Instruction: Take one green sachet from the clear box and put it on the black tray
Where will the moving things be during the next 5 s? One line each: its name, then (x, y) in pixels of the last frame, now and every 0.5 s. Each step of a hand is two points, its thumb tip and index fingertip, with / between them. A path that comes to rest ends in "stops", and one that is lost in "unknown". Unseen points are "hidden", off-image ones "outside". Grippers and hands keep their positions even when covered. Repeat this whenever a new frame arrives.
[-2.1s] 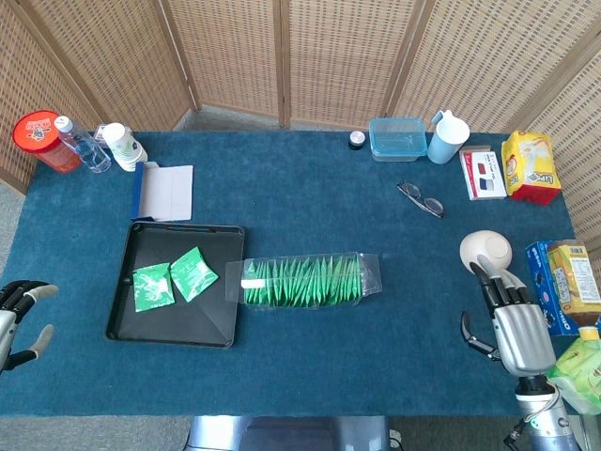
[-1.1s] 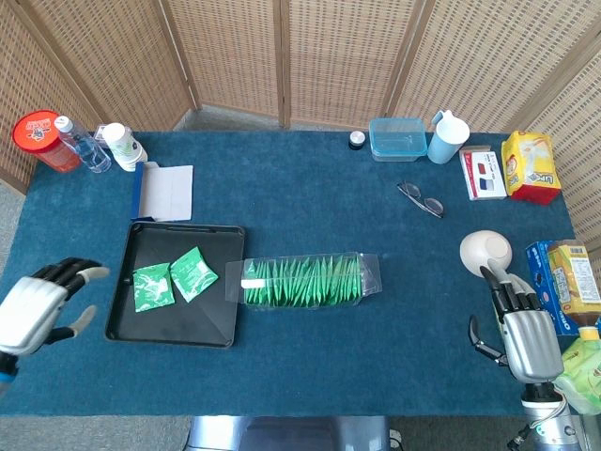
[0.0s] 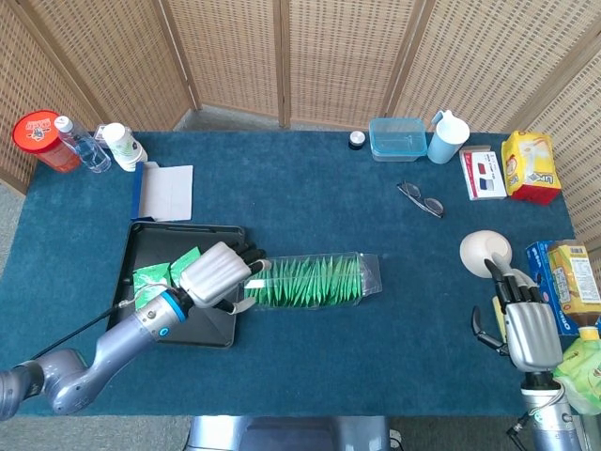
clear plastic box with hinged lid: (303, 280) (303, 280) (303, 279) (303, 275) (301, 269) (299, 263) stops
left robot hand: (254, 300)/(269, 265) (271, 279)/(278, 254) (282, 259)/(283, 247) (282, 248)/(284, 240) (277, 241)/(285, 221) (271, 238)/(286, 201) (269, 244)/(286, 211) (279, 258)/(298, 241) (302, 265)/(314, 257) (315, 268)/(325, 263) (315, 268)/(323, 263)
right robot hand: (476, 307)/(485, 260) (484, 311)/(496, 264) (487, 312)/(500, 267) (488, 314)/(501, 268) (488, 315)/(501, 269) (488, 315)/(501, 269) (492, 317)/(507, 270) (496, 317)/(511, 271) (499, 318)/(515, 272) (502, 319)/(518, 274) (505, 320)/(521, 275)

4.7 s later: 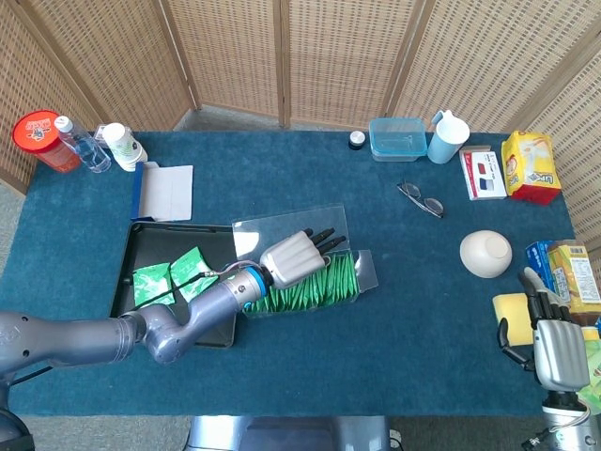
green sachet: (311, 284) (311, 284) (311, 284) (311, 284) (311, 284) (309, 285) (309, 283) (309, 277) (296, 255) (214, 254) (169, 278)
left robot hand: (317, 269)/(326, 264) (314, 268)/(322, 262) (310, 267)/(318, 262) (310, 269)/(317, 264) (313, 269)/(318, 264) (313, 268)/(318, 265) (315, 264)/(321, 260) (314, 255)/(320, 251) (285, 233)/(291, 226) (198, 236)/(202, 228) (151, 261)/(155, 253)
right robot hand: (504, 319)/(520, 274) (506, 320)/(522, 275) (507, 321)/(524, 276) (505, 321)/(522, 276) (507, 321)/(524, 276) (509, 321)/(526, 276) (508, 321)/(525, 276) (505, 319)/(523, 274) (495, 314)/(511, 268) (477, 307)/(489, 261) (469, 305)/(479, 258)

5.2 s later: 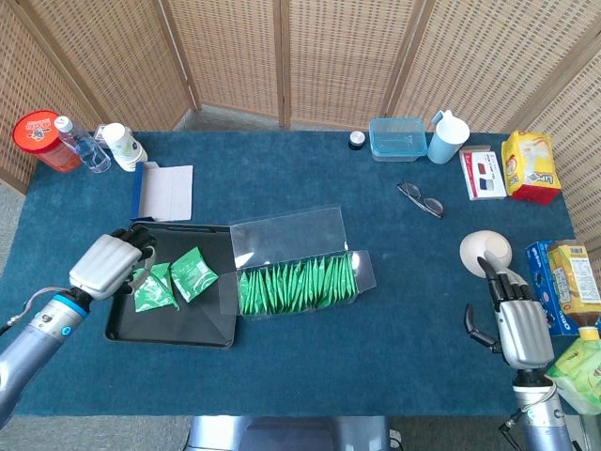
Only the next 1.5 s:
green sachet: (164, 289) (181, 296) (182, 303) (182, 303)
left robot hand: (146, 272)/(150, 265) (144, 271)/(161, 239) (91, 283)/(99, 244) (37, 332)/(39, 293)
right robot hand: (469, 305)/(479, 258) (472, 303)/(482, 255) (463, 299)/(470, 251) (450, 300)/(454, 252)

